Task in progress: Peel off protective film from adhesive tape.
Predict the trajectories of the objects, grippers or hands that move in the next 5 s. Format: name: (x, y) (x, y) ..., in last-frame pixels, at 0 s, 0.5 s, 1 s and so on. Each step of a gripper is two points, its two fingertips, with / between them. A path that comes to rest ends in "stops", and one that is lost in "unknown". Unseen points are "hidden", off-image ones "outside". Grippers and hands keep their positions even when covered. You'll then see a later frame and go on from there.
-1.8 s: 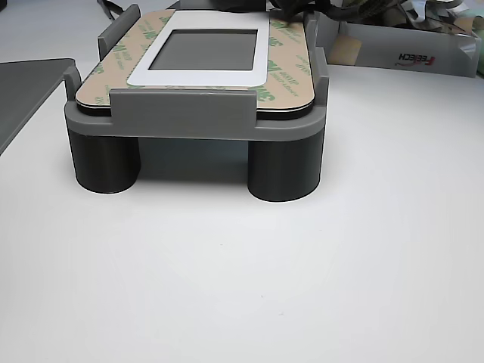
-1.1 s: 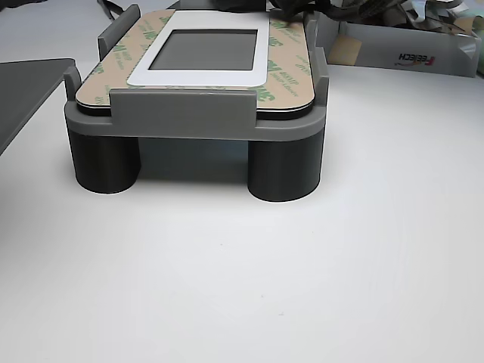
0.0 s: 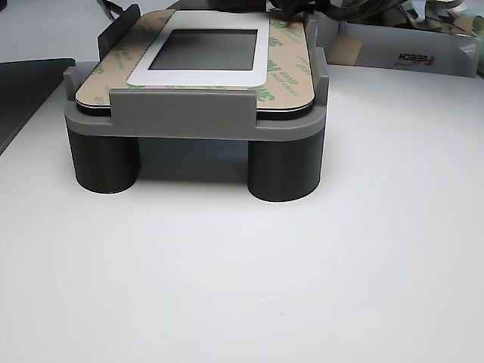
left gripper: outside (189, 8)/(200, 4) (189, 12)/(200, 8) (189, 20)/(201, 14) (188, 23)/(200, 17) (188, 23)/(199, 17) (187, 23)/(198, 17) (189, 23)/(200, 17) (188, 23)/(198, 17) stops

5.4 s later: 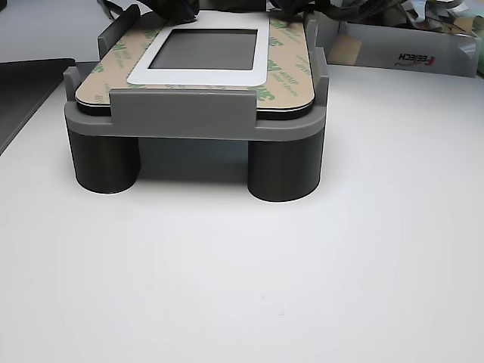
left gripper: (185, 23)/(195, 17) (187, 21)/(198, 15) (188, 20)/(199, 15) (186, 22)/(196, 16) (184, 22)/(194, 16) (182, 22)/(193, 16) (180, 21)/(192, 15) (182, 18)/(193, 13) (184, 14)/(196, 9) (186, 11)/(198, 6) (190, 20)/(201, 14)

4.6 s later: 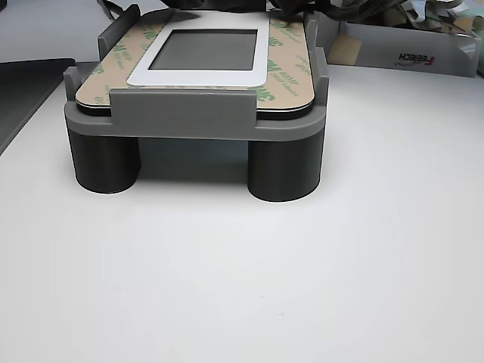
left gripper: (187, 10)/(199, 5) (191, 22)/(202, 16) (186, 22)/(197, 16) (182, 21)/(193, 16) (178, 21)/(190, 15) (175, 20)/(187, 14) (172, 20)/(184, 14) (171, 21)/(183, 15) (171, 22)/(184, 16) (174, 24)/(187, 18) (176, 26)/(188, 19)

